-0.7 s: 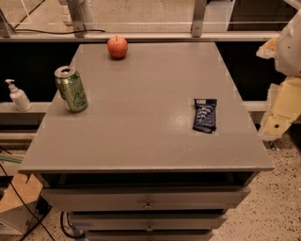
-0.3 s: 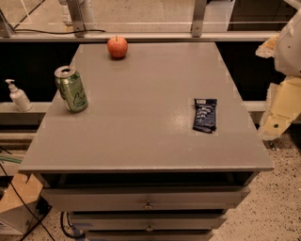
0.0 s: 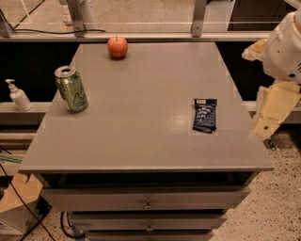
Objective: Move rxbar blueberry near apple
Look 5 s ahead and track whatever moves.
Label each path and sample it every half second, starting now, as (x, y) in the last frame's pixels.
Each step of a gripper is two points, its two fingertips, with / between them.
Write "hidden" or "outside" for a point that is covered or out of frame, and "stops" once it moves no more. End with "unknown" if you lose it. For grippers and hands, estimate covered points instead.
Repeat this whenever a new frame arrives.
dark blue rxbar packet: (205, 115) (205, 115) (205, 115) (205, 115) (205, 115) (205, 115) (204, 115) (202, 115) (199, 113) (195, 107) (194, 93)
robot gripper with yellow fingers: (253, 138)/(243, 56) (237, 137)/(226, 63) (227, 134)/(218, 68) (221, 132)/(214, 72) (215, 134)/(212, 79) (211, 136)/(210, 85) (205, 132)/(207, 92) (198, 126)/(202, 98) (195, 124)/(198, 98) (191, 118)/(193, 92) (191, 104)/(192, 78)

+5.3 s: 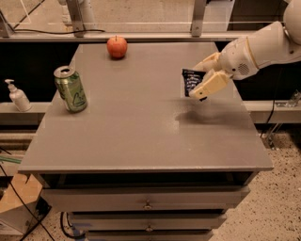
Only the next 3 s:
dark blue rxbar packet: (195, 84) (191, 86) (178, 80) (164, 67) (150, 57) (144, 55) (138, 52)
robot gripper with yellow fingers: (191, 95)/(192, 69) (186, 96)/(190, 71) (172, 90)/(179, 67) (157, 76)/(166, 54) (143, 65)/(153, 45) (137, 61)/(148, 43) (131, 58)/(143, 42)

